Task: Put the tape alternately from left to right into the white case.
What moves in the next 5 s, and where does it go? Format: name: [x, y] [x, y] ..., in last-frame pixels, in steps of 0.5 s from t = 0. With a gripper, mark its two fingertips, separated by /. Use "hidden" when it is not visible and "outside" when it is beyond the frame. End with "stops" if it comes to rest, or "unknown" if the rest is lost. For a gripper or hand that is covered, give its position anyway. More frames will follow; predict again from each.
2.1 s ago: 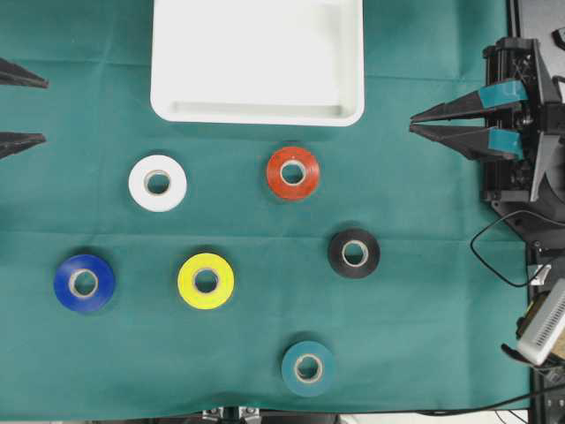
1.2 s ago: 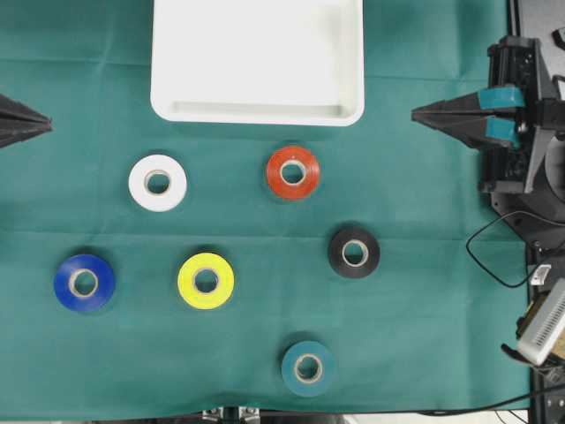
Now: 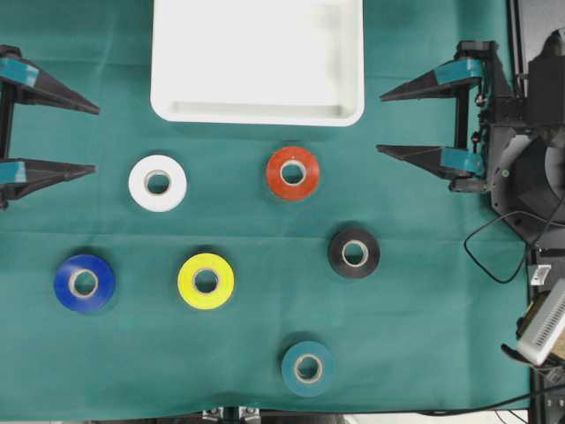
robot's left gripper: [97, 108]/[91, 173] [118, 105]/[116, 165] [145, 119]/[144, 176] [155, 124]/[155, 179] [155, 123]/[155, 178] [155, 123]/[155, 178] [155, 123]/[155, 178] [155, 121]/[156, 175] stops
robot's right gripper: [386, 149]/[388, 92] [368, 151]/[370, 94] [340, 158]/[343, 104] [333, 160]/[337, 107] [333, 168]/[335, 116] [338, 206]/[334, 152] [347, 217]/[341, 164] [362, 242]/[354, 194] [355, 246]/[349, 200] [349, 255]/[342, 210] [348, 253]/[342, 213]

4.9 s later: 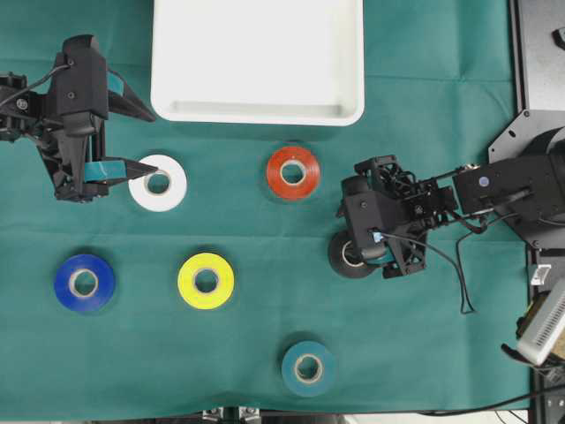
black tape roll: [354, 254] [344, 253] [318, 234] [285, 170] [266, 100] [264, 59] [263, 25] [262, 28] stops
robot's right gripper: [348, 255]/[342, 211] [342, 241]/[340, 227] [322, 239]/[320, 224] [285, 160]/[286, 144] [262, 85]/[264, 70] [257, 26]/[262, 11] [266, 9]/outside [260, 23]/outside [255, 33]/outside [259, 103]/[265, 52] [277, 168]/[274, 116]

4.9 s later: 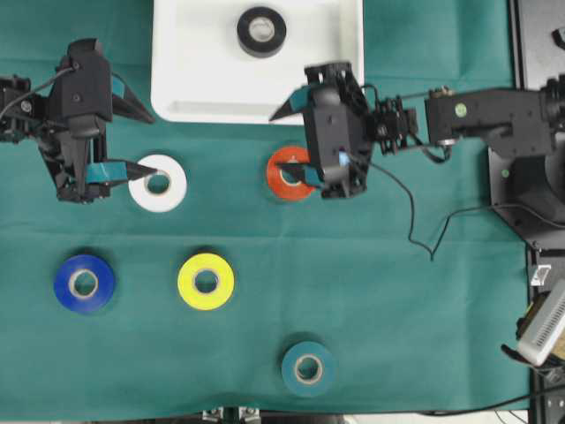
blue tape roll: [84, 283] [84, 283] [84, 283] [84, 283] [84, 283] [85, 283] [87, 284] [97, 283] [101, 284] [129, 249] [157, 214]
robot's left gripper: [155, 120]/[157, 173] [155, 123]/[156, 176] [138, 167]/[132, 219] [112, 213]/[96, 264] [99, 233]/[78, 283] [102, 234]/[83, 282] [115, 239]/[96, 285] [110, 258]/[106, 268] [109, 262]/[107, 266] [142, 277]/[140, 281] [161, 234]/[160, 239]
robot's right gripper: [275, 162]/[273, 110] [279, 171]/[275, 119] stops

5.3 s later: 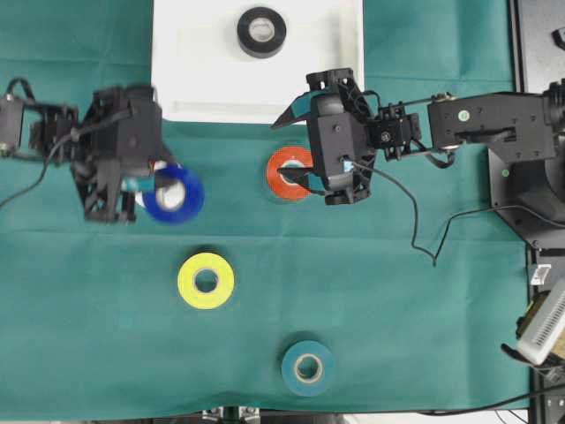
blue tape roll: [173, 193] [186, 121] [196, 82] [198, 76] stops
robot's left gripper: [174, 184]/[173, 188] [186, 109]/[186, 113] [196, 56]/[197, 60] [198, 52]/[199, 57] [194, 30]/[204, 78] [197, 33]/[206, 82] [191, 86]/[192, 137] [179, 132]/[172, 182] stops
robot's right gripper: [281, 173]/[277, 122] [281, 174]/[277, 122] [281, 174]/[277, 122] [281, 173]/[277, 122] [281, 174]/[277, 122] [281, 174]/[277, 122] [281, 174]/[277, 122] [281, 174]/[277, 122] [282, 191]/[276, 140] [295, 238]/[285, 187] [280, 255]/[270, 204]

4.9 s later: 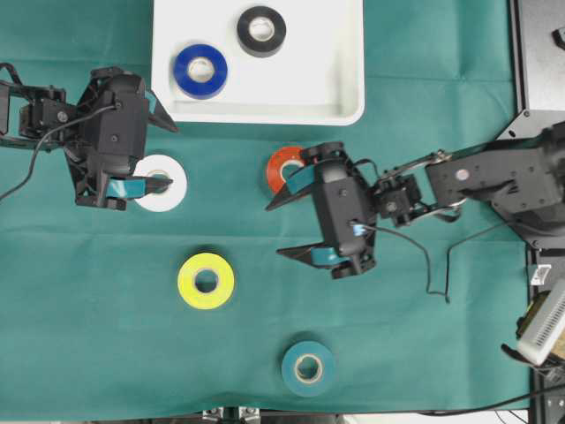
yellow tape roll: [206, 281] [206, 281] [206, 281] [206, 280] [206, 279] [210, 276] [221, 260] [237, 211] [253, 162] [264, 115] [266, 77]
robot's right gripper: [285, 252]/[275, 201] [236, 263]/[231, 214] [207, 276]/[206, 227] [199, 278]/[199, 231] [200, 271]/[200, 241] [201, 269]/[201, 251] [213, 258]/[213, 239] [224, 251]/[224, 232] [259, 177]/[263, 159] [265, 98]/[272, 82] [267, 65]/[275, 50]

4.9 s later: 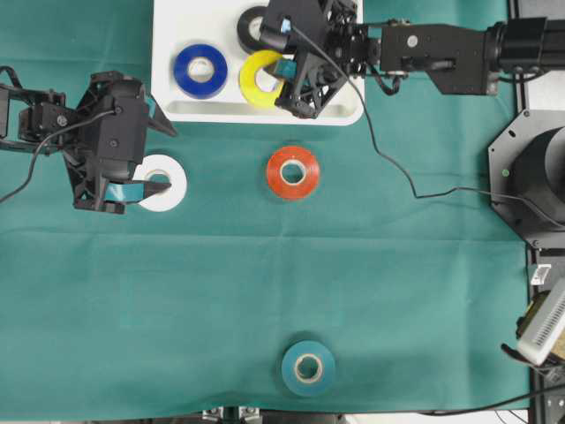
robot's left gripper: [177, 136]/[170, 186] [178, 137]/[170, 188] [177, 138]/[170, 188] [177, 138]/[170, 188] [177, 138]/[170, 188] [177, 138]/[170, 188] [176, 138]/[169, 188] [167, 140]/[162, 189] [154, 143]/[151, 191] [157, 139]/[156, 186] [160, 143]/[160, 186]
robot's right gripper: [268, 70]/[276, 55] [266, 59]/[274, 44] [261, 67]/[279, 34] [259, 69]/[280, 29] [257, 83]/[276, 43] [264, 146]/[274, 100] [297, 179]/[301, 132] stops

